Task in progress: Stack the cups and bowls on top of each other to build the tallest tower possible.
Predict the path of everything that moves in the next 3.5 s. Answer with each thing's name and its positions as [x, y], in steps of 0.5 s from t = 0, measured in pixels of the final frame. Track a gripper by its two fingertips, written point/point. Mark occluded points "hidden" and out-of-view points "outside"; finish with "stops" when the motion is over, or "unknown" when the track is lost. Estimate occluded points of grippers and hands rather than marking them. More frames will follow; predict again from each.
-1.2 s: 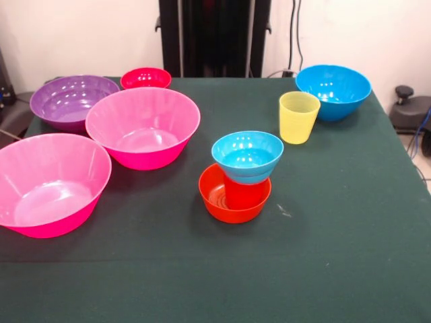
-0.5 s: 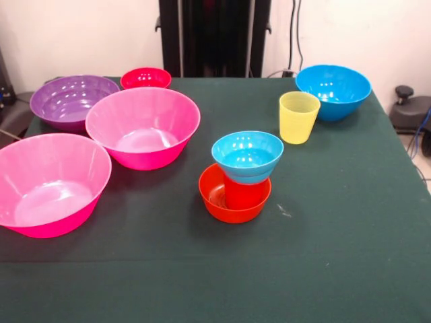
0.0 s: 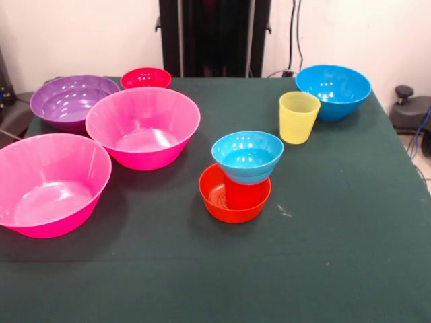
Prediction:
blue plastic cup: hidden [11, 133] [15, 97] [1, 87] [0, 78] [3, 70] [5, 53] [5, 43]
gripper: outside [12, 169]/outside [24, 131]/[4, 128] outside outside outside [1, 92]/outside [11, 84]/outside

